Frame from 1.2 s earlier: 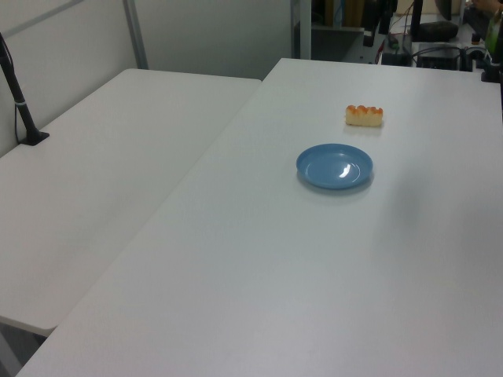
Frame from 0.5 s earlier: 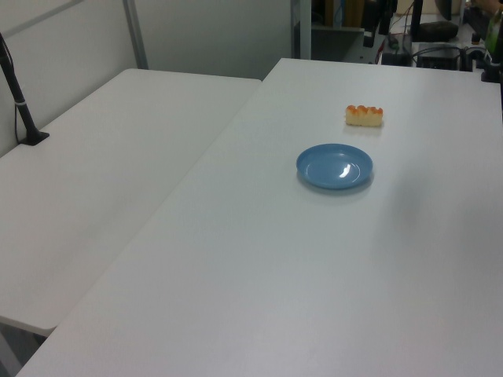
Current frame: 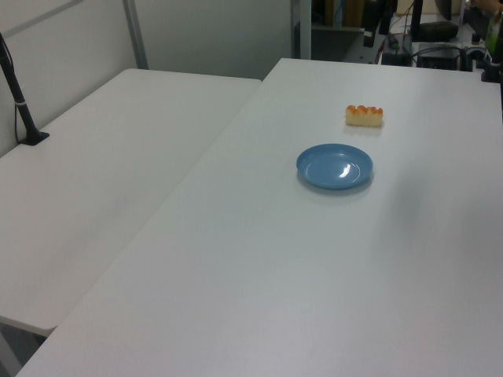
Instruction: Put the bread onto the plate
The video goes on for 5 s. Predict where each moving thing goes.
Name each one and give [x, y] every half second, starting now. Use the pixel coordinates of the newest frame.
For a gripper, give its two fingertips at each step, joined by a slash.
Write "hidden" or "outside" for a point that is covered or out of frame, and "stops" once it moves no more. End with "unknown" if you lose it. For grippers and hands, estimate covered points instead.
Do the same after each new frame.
bread loaf: [364, 116] [364, 116] [364, 116] [364, 116] [364, 116] [364, 116] [364, 116] [364, 116] [362, 114] [358, 105] [352, 93]
gripper: [383, 36]/[369, 47] [384, 35]/[369, 47] [384, 35]/[369, 46] [384, 35]/[369, 46] [390, 28]/[376, 42] [403, 17]/[395, 31] [385, 69]/[376, 84] [381, 94]/[371, 107] [373, 113]/[363, 123] [367, 108]/[361, 114] [363, 90]/[355, 95]

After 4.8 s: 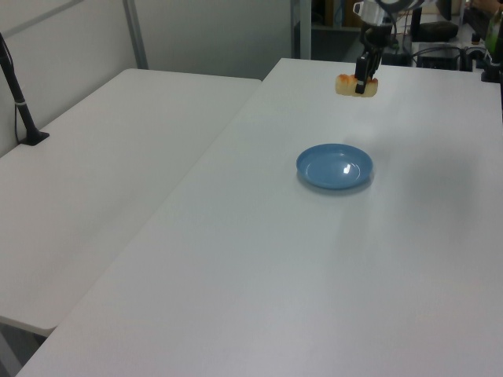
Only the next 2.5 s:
bread loaf: [357, 86] [345, 106] [339, 141] [334, 159] stops
gripper: [366, 89]/[360, 95] [357, 107]/[348, 114] [349, 140]/[340, 149] [345, 152]/[331, 167] [351, 118]/[334, 135] [384, 46]/[362, 60]

